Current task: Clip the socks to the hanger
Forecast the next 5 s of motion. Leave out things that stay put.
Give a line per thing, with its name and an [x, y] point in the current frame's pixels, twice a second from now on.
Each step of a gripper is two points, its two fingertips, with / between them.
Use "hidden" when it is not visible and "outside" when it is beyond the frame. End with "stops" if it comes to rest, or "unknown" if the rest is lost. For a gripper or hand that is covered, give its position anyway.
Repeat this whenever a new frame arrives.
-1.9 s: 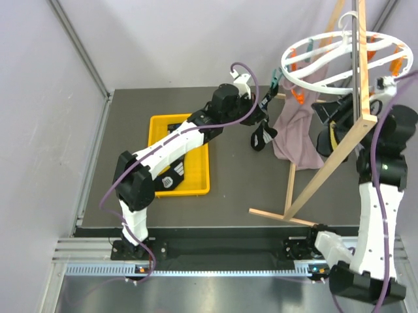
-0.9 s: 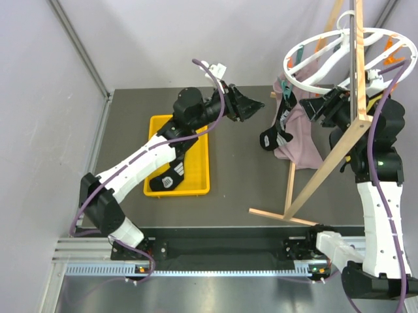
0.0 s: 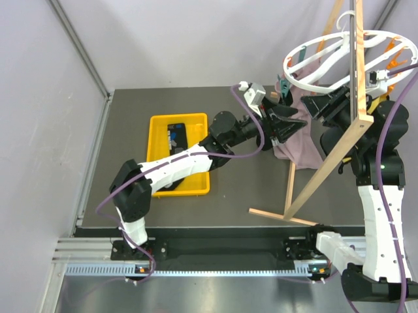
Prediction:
robot's left gripper: [297, 110]/[306, 121] [305, 105]/[313, 115] [304, 99]/[314, 109] [311, 103]/[313, 105] [310, 106]/[313, 108] [312, 107]/[315, 110] [301, 109]/[311, 119] [305, 102]/[313, 110] [311, 110]/[314, 112] stops

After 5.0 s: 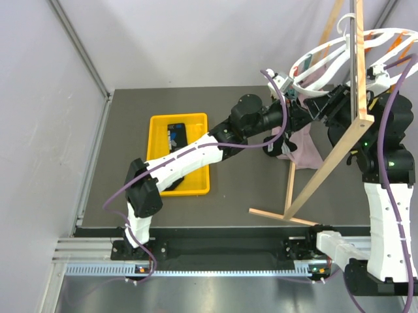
black patterned sock: [282, 134] [276, 130] [275, 127] [277, 129] [278, 130] stops
white round clip hanger: [357, 61] [349, 59] [350, 59] [350, 58] [351, 57] [352, 57] [350, 55] [348, 52] stops
pink cloth: [301, 121] [299, 118] [298, 118] [298, 117] [298, 117] [298, 116] [298, 112] [298, 108] [298, 107] stops
black and yellow cloth: [359, 127] [353, 132] [355, 129] [353, 131] [357, 128] [354, 130] [354, 130] [351, 131] stops
robot's left gripper: [312, 113]/[315, 115] [310, 112]/[313, 114] [310, 112]/[313, 114] [310, 111]/[313, 113] [304, 109]/[317, 117] [241, 111]/[255, 116] [173, 141]/[190, 141] [180, 140]/[196, 137] [176, 127]/[190, 123] [165, 141]/[177, 135] [175, 135]/[175, 135]
robot's right gripper: [306, 99]/[318, 102] [305, 102]/[317, 104] [303, 100]/[312, 100] [300, 96]/[310, 97] [309, 94]/[309, 95] [309, 96]/[309, 96] [309, 100]/[309, 100] stops

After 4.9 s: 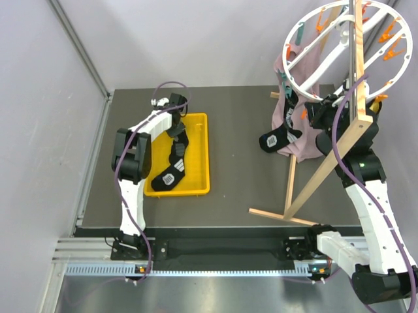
black patterned sock: [281, 129] [281, 129] [284, 134] [271, 128] [268, 127] [268, 127] [267, 127] [266, 128] [266, 128] [268, 128] [271, 128]
black patterned sock: [174, 161] [180, 151] [272, 139] [272, 149] [274, 152] [273, 152] [274, 149] [269, 150] [271, 149] [275, 145] [277, 143]
white round clip hanger: [347, 51] [347, 51] [340, 52] [330, 53] [326, 55] [326, 55] [326, 55] [326, 55] [326, 55] [327, 56] [332, 58]
pink cloth: [297, 104] [297, 103] [294, 102] [288, 97] [286, 95] [286, 96] [286, 96] [286, 96] [286, 96] [286, 96] [289, 99]
black and yellow cloth: [347, 132] [348, 131] [344, 133] [338, 135] [337, 135] [337, 136] [337, 136] [337, 136] [337, 136] [337, 136] [340, 135]
robot's left gripper: [174, 136]/[176, 135] [187, 127]/[187, 127] [262, 135]/[262, 135] [278, 137]/[278, 137] [281, 137]/[281, 137] [280, 136]/[280, 136] [280, 135]/[280, 135] [275, 137]/[275, 137] [276, 136]/[276, 136] [282, 131]/[282, 131] [285, 126]/[285, 126]
robot's right gripper: [308, 103]/[308, 103] [307, 103]/[308, 103] [303, 103]/[304, 103] [297, 105]/[297, 105] [296, 107]/[296, 107] stops

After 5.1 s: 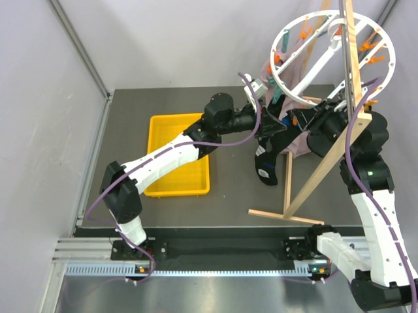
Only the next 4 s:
black patterned sock: [277, 143] [277, 140] [292, 142] [293, 140] stops
white round clip hanger: [333, 58] [339, 60] stops
black and yellow cloth: [341, 134] [352, 130] [355, 128] [354, 128] [350, 128] [356, 128] [351, 127] [352, 129] [353, 131]
robot's left gripper: [285, 125]/[285, 125] [282, 119]/[287, 124] [267, 120]/[279, 126] [258, 124]/[269, 130] [240, 130]/[252, 135] [226, 141]/[237, 146] [194, 172]/[204, 174] [182, 181]/[190, 179] [187, 181]/[190, 179]
robot's right gripper: [293, 109]/[299, 109] [287, 115]/[307, 116] [307, 121]/[332, 126] [308, 120]/[335, 123] [328, 118]/[358, 124] [341, 145]/[372, 155] [304, 178]/[322, 190] [296, 176]/[307, 191] [295, 171]/[304, 185]

